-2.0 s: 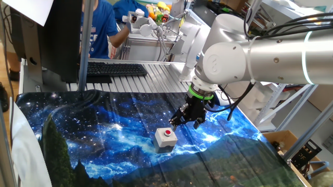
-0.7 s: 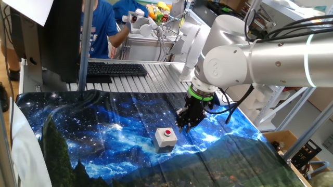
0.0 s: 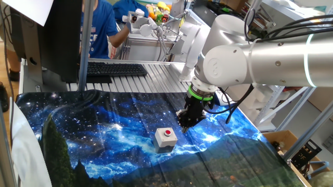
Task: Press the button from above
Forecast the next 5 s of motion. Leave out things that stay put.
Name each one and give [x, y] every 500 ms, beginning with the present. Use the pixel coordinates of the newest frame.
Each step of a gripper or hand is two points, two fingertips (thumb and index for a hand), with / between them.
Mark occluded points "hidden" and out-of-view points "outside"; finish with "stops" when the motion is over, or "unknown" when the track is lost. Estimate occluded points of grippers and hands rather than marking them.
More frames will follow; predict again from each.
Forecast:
black robot gripper: [183, 132]/[185, 132] [183, 132]/[185, 132] [182, 132]/[186, 132] [177, 131]/[190, 131] [177, 131]/[190, 130] [179, 130]/[187, 129] [182, 128]/[184, 128] [180, 127]/[182, 127] [178, 124]/[181, 124] [177, 124]/[179, 124] [174, 125]/[176, 125]

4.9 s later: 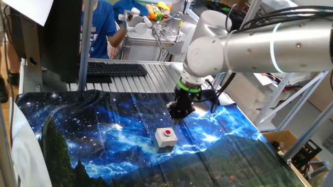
black robot gripper: [174, 124]/[176, 124] [172, 127]/[174, 127] [171, 128]/[173, 128] [170, 129]/[172, 129] [168, 130]/[170, 130] [167, 132]/[169, 132] [167, 132]/[169, 132] [167, 133]/[169, 133] [168, 134]/[170, 134] [168, 135]/[170, 135] [170, 126]/[172, 126]
human hand on the right: [124, 22]/[130, 18] [123, 24]/[129, 19] [122, 25]/[128, 20] [121, 26]/[128, 21] [121, 27]/[127, 22] [121, 28]/[127, 23] [121, 28]/[127, 23] [121, 28]/[127, 24] [122, 29]/[128, 25] [122, 30]/[128, 25] [122, 24]/[127, 18]

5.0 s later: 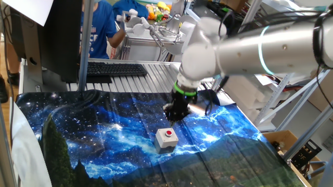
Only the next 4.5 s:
human hand on the left: outside outside outside outside outside [95, 50]/[97, 53] [103, 53]/[106, 56] [109, 54]/[114, 58] [115, 57]/[121, 61] [119, 59]/[126, 64]

